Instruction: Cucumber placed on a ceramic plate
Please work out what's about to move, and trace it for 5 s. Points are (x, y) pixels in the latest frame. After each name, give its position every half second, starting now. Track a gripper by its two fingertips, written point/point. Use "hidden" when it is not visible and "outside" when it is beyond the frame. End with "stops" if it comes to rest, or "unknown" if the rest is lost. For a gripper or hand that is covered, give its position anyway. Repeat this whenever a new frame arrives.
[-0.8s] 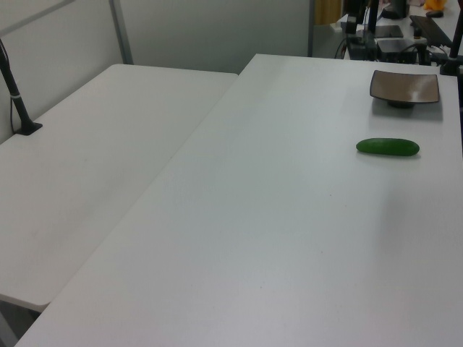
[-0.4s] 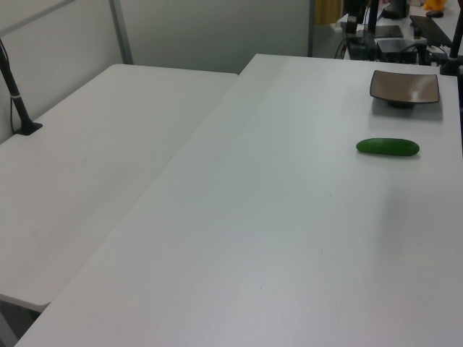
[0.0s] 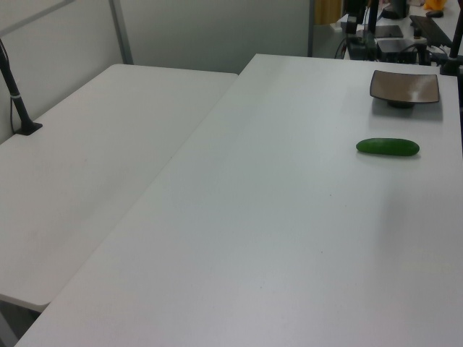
green cucumber: (388, 147) (388, 147) (388, 147) (388, 147) (388, 147) (388, 147) (388, 147) (388, 147) (388, 147) (387, 139) (389, 104)
gripper: (358, 25)/(351, 35) (359, 33)/(353, 43) (374, 41)/(381, 52) (396, 69)/(403, 83) (400, 95)/(404, 109) (395, 111)/(398, 126) (388, 128)/(391, 144) (388, 137)/(390, 153) (390, 146)/(391, 154) (389, 143)/(390, 151) (391, 103)/(392, 110)

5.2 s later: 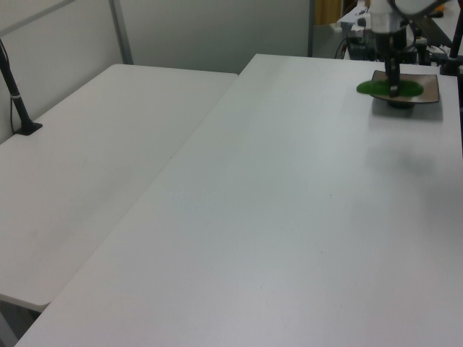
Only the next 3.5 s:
green cucumber: (390, 88) (406, 61) (409, 58) (406, 71) (404, 80) (402, 84) (403, 88) (403, 88)
gripper: (393, 89)/(394, 96) (409, 62)/(413, 68) (413, 55)/(417, 62) (407, 72)/(411, 79) (406, 78)/(410, 86) (405, 68)/(411, 83) (402, 21)/(406, 33) (387, 5)/(384, 15)

